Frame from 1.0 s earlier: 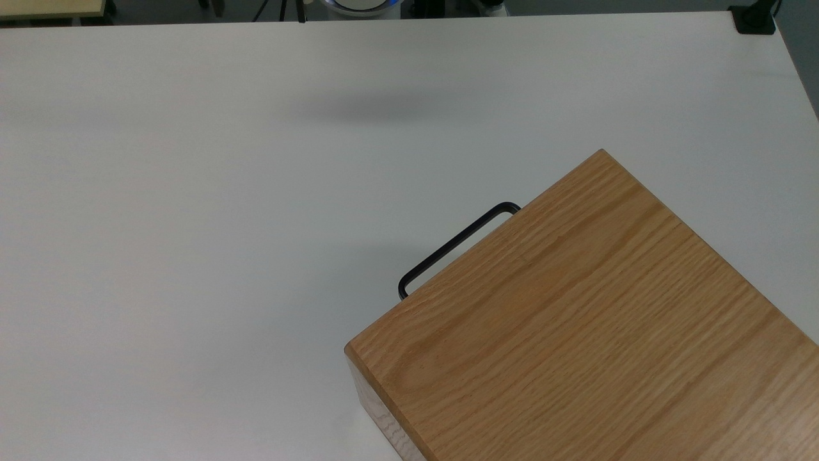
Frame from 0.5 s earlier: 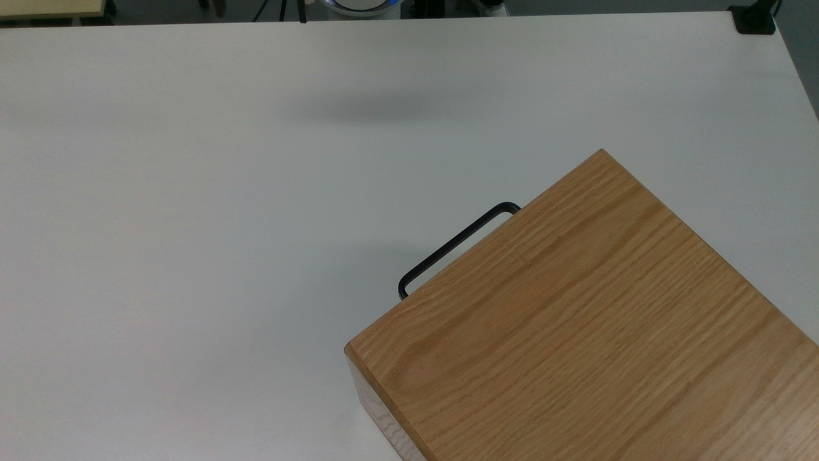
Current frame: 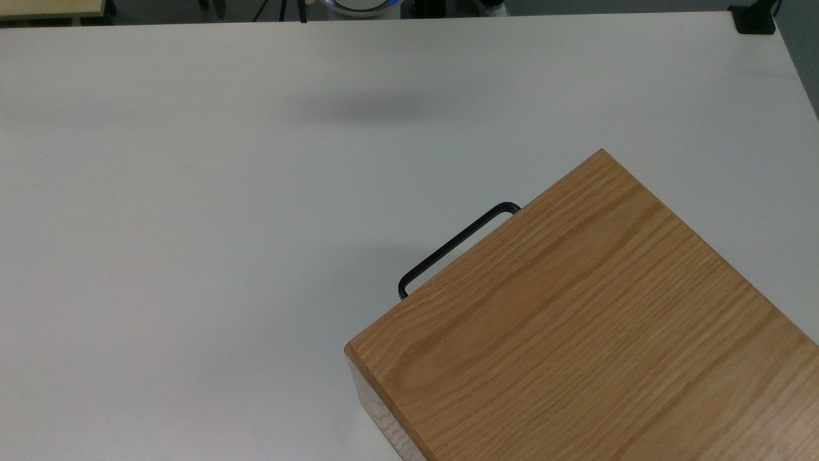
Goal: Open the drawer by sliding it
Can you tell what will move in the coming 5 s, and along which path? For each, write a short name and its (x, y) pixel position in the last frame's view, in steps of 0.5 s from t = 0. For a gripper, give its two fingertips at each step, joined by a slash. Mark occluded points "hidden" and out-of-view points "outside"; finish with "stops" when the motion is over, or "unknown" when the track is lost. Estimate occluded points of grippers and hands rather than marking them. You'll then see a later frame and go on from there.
wooden drawer with black handle: (553, 343) (553, 343) (553, 343) (553, 343) (553, 343) (553, 343) (553, 343) (552, 342) (543, 334) (515, 312) (480, 283)
gripper: (226, 14)/(301, 18) (226, 31)/(302, 39) (320, 107)/(370, 131) (385, 184)/(407, 199) (422, 213)/(445, 227) (433, 233)/(452, 246) (446, 243)/(457, 250) (449, 246)/(456, 250) (438, 238)/(445, 242) (414, 221)/(421, 225) (372, 194)/(378, 198)

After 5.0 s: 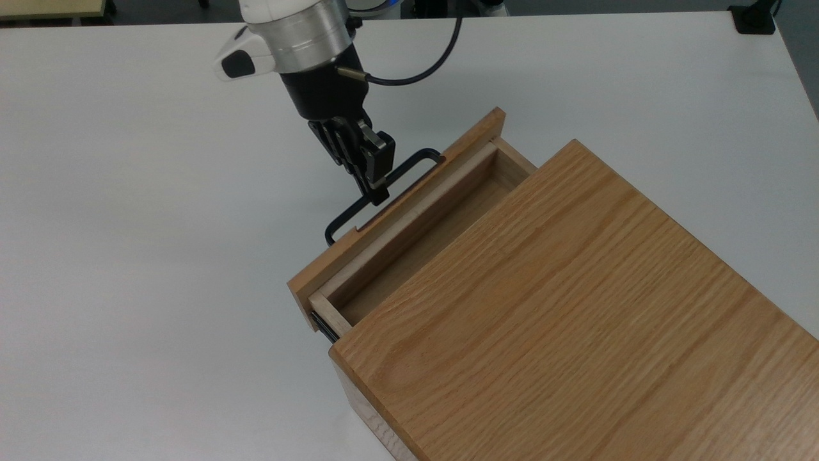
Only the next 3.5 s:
wooden drawer with black handle: (481, 284) (450, 259) (416, 232) (383, 207) (370, 192) stops
gripper: (373, 195)/(380, 199) (345, 172)/(352, 176) (316, 147)/(322, 150) (284, 122)/(291, 126) (242, 101)/(270, 115) (216, 59)/(266, 82) (205, 26)/(267, 51) (210, 36)/(284, 48)

